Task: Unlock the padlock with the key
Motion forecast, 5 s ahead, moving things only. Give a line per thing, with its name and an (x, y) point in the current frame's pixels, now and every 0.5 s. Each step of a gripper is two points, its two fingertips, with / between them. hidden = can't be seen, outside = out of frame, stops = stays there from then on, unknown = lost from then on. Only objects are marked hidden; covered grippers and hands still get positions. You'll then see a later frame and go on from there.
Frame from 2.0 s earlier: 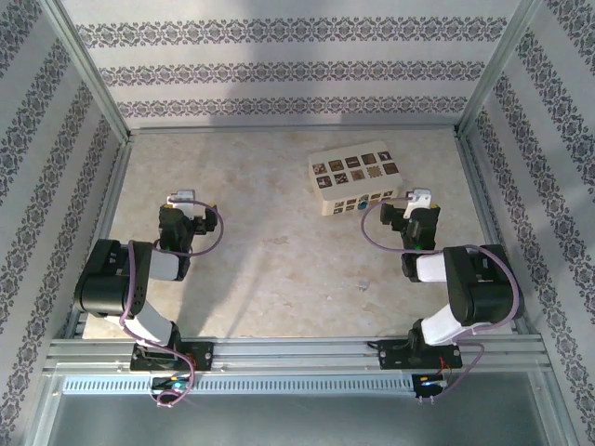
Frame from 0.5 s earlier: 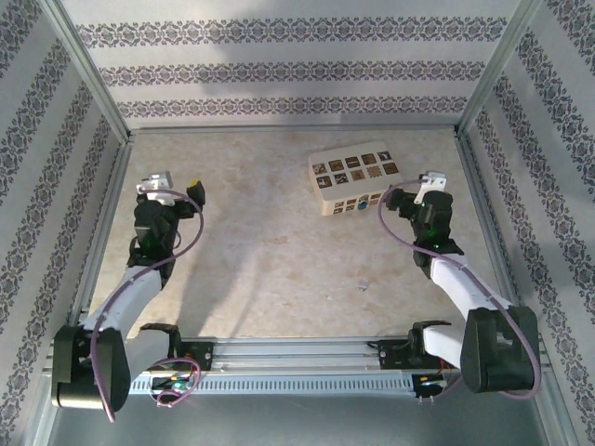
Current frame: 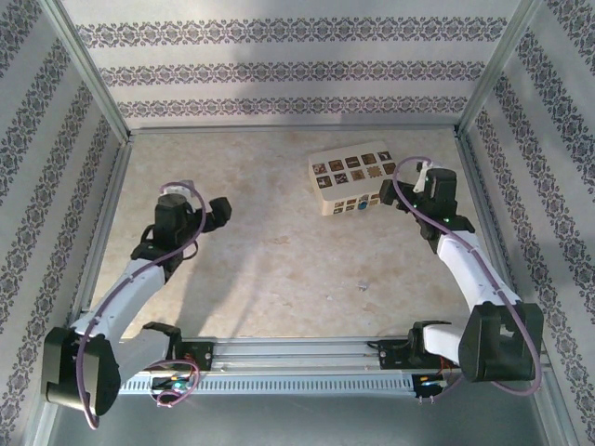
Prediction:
beige box with picture squares: (355, 177) (355, 177) (355, 177) (355, 177) (355, 177) (355, 178) (354, 179) (352, 182) (333, 188) (313, 195) (308, 198)
small blue padlock: (363, 204) (363, 204) (363, 204) (363, 204) (363, 204) (362, 205) (360, 206) (356, 210) (333, 218) (308, 225) (301, 227)
robot's left gripper: (195, 210)/(224, 202) (257, 218)/(285, 215) (278, 200)/(305, 193) (295, 188)/(321, 181) (307, 189)/(334, 181) (314, 190)/(340, 182) (316, 190)/(343, 183) (312, 190)/(339, 184) (293, 191)/(320, 184) (271, 194)/(298, 185) (260, 193)/(287, 184)
robot's right gripper: (388, 185)/(419, 193) (386, 186)/(415, 195) (384, 173)/(413, 183) (379, 163)/(407, 172) (374, 153)/(400, 163) (370, 156)/(396, 165) (368, 160)/(394, 167) (367, 167)/(392, 174) (349, 181)/(375, 187) (326, 199)/(354, 201) (313, 213)/(341, 215)

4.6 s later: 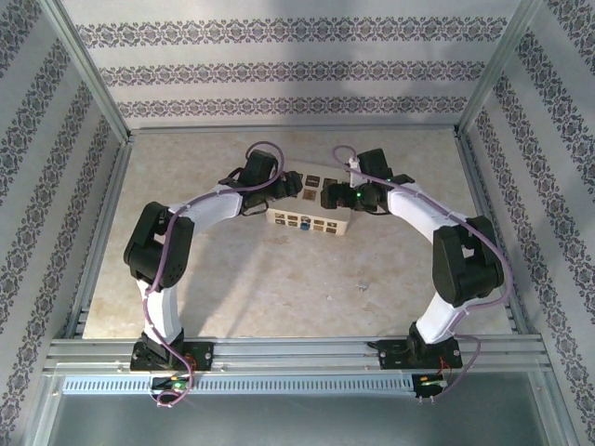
beige box with picture squares: (311, 196) (307, 199) (303, 201) stops
small blue padlock: (305, 226) (300, 228) (295, 230) stops
robot's left gripper: (269, 193)/(296, 184) (259, 193)/(286, 184) (255, 188)/(282, 179) (237, 182)/(266, 175) (210, 201)/(242, 196) (190, 230)/(222, 223) (188, 239)/(220, 231) stops
robot's right gripper: (324, 201)/(351, 203) (313, 214)/(341, 216) (314, 217)/(343, 219) (340, 215)/(370, 218) (353, 234)/(386, 237) (364, 256)/(395, 261) (358, 278)/(382, 280) (357, 282)/(370, 283) (359, 286)/(368, 287) (357, 286)/(364, 287) (354, 286)/(358, 287)

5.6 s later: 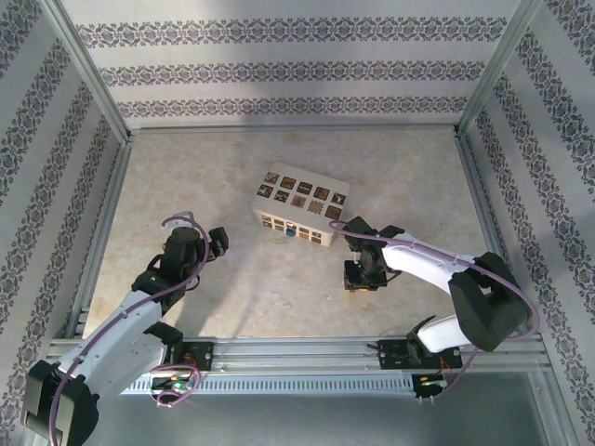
small silver key: hidden hidden hidden hidden hidden hidden (268, 189) (255, 195) (254, 197) (254, 192) (253, 179)
robot's left gripper: (186, 240)/(218, 231) (186, 240)/(218, 231) (186, 235)/(218, 227) (198, 224)/(227, 213) (240, 225)/(255, 204) (263, 209)/(262, 183) (264, 206)/(257, 179) (262, 202)/(254, 181) (258, 199)/(254, 188) (256, 195)/(255, 192) (251, 189)/(251, 189)
robot's right gripper: (350, 288)/(359, 288) (350, 290)/(355, 291) (351, 290)/(351, 290) (340, 269)/(340, 269) (330, 237)/(330, 237) (299, 194)/(300, 194) (268, 187)/(268, 187) (256, 194)/(256, 194) (257, 198)/(257, 198) (258, 197)/(258, 197) (265, 200)/(268, 200)

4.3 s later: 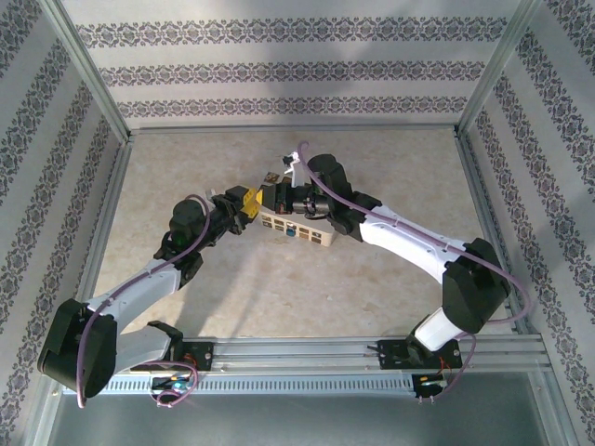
small silver key: (255, 198) (254, 185) (252, 172) (254, 167) (258, 169) (263, 172) (265, 174) (263, 175) (261, 178) (266, 183) hidden
robot's left gripper: (258, 197)/(255, 190) (256, 193)/(256, 193) (243, 162)/(243, 162) (258, 160)/(258, 160) (264, 160)/(264, 160) (264, 161)/(264, 161) (264, 161)/(264, 161) (265, 162)/(265, 162) (265, 163)/(265, 163) (261, 161)/(265, 165) (227, 167)/(242, 176)
robot's right gripper: (258, 198)/(258, 198) (259, 198)/(259, 198) (273, 196)/(281, 197) (282, 191)/(290, 187) (268, 191)/(273, 187) (260, 185)/(263, 181) (258, 184)/(260, 182) (258, 184)/(260, 182) (259, 182)/(259, 182) (262, 184)/(262, 184) (285, 204)/(285, 203)

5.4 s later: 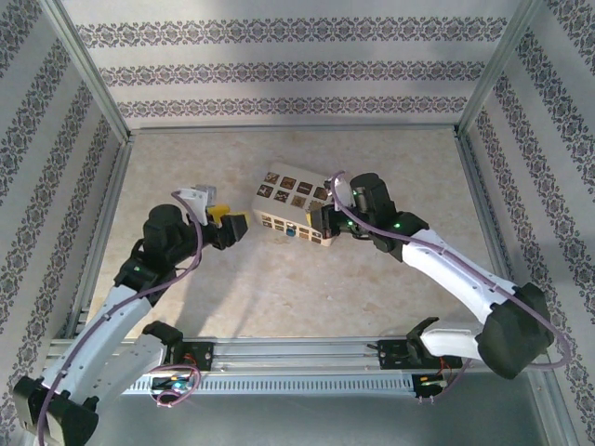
robot's left gripper: (230, 208)/(247, 214) (235, 230)/(256, 235) (240, 236)/(259, 239) (253, 241)/(269, 244) (263, 239)/(277, 242) (273, 234)/(287, 240) (278, 235)/(292, 240) (283, 234)/(293, 238) (286, 235)/(296, 239) (286, 234)/(294, 237) (287, 233)/(292, 234)

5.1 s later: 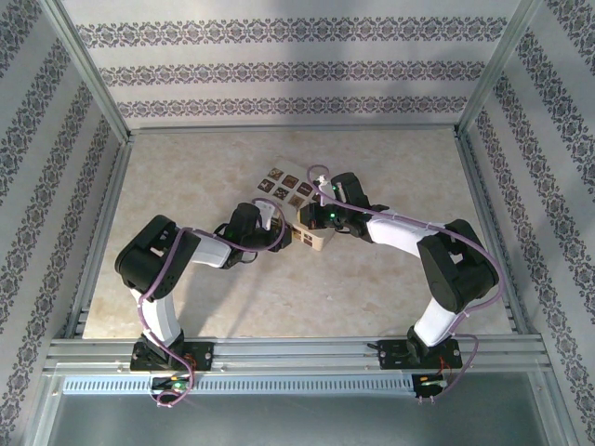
small silver key: hidden hidden hidden (316, 252) (314, 250) (312, 247) (309, 242) stops
robot's left gripper: (287, 232)/(292, 234) (289, 230)/(294, 231) (293, 235)/(298, 236) (298, 233)/(303, 233) (300, 236)/(305, 236) stops
robot's right gripper: (298, 217)/(298, 217) (304, 210)/(304, 210) (318, 239)/(319, 238) (321, 259)/(321, 259) (317, 258)/(318, 258) (317, 254)/(317, 254) (313, 248)/(313, 248) stops

